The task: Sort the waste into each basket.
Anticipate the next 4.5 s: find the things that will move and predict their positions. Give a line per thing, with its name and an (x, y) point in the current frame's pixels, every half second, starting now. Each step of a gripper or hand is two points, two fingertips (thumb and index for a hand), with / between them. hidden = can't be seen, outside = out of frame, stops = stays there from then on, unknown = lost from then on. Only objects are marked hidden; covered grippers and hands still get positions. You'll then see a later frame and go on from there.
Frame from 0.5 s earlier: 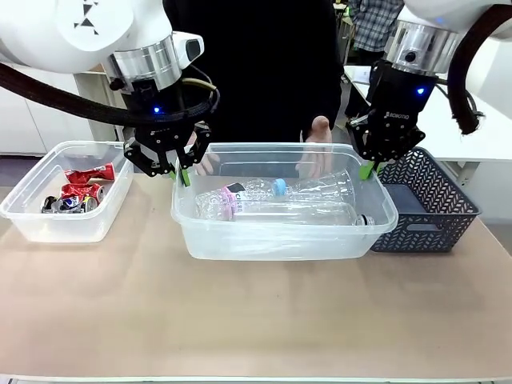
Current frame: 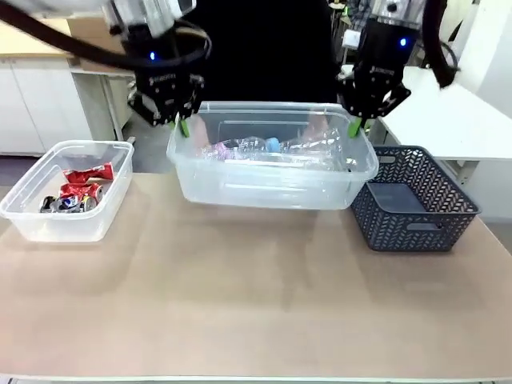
clear plastic bin: (272, 155) (270, 162) (269, 170) (270, 172) (269, 173) (265, 171) (251, 168) (225, 168) (170, 187) (164, 191)
clear bottle with pink label: (232, 154) (230, 160) (227, 166) (228, 168) (228, 170) (226, 168) (221, 164) (215, 163) (183, 178) (182, 180)
clear bottle with blue cap: (307, 149) (303, 156) (299, 162) (299, 165) (298, 167) (292, 166) (282, 165) (256, 173) (188, 191) (178, 204)
clear bottle with black neck ring: (292, 166) (287, 172) (282, 178) (282, 180) (281, 181) (276, 180) (263, 177) (230, 179) (155, 193) (150, 195)
hand on the left: (195, 117)/(206, 149) (198, 119)/(208, 152) (201, 122)/(210, 155) (197, 123)/(215, 157) (195, 124)/(219, 157) (199, 125)/(220, 155) (193, 125)/(210, 152) (189, 124)/(191, 148) (190, 137)/(185, 151) (181, 141)/(178, 155)
hand on the right: (320, 114)/(304, 149) (321, 118)/(311, 154) (322, 121)/(318, 160) (322, 123)/(319, 161) (321, 126)/(318, 162) (316, 126)/(313, 162) (309, 129)/(307, 165) (282, 152)/(280, 182) (216, 190)/(207, 211) (246, 182)/(236, 197)
robot's left gripper: (188, 137)/(183, 138) (185, 157)/(181, 157) (187, 153)/(182, 154) (199, 149)/(169, 155) (213, 139)/(169, 148) (202, 139)/(157, 148) (202, 143)/(158, 152) (208, 136)/(165, 147) (147, 47)/(138, 101) (106, 47)/(112, 108)
robot's right gripper: (357, 139)/(353, 138) (345, 156)/(341, 156) (349, 154)/(344, 153) (363, 152)/(333, 149) (378, 141)/(338, 132) (387, 147)/(348, 132) (386, 152)/(348, 136) (390, 151)/(354, 130) outside outside

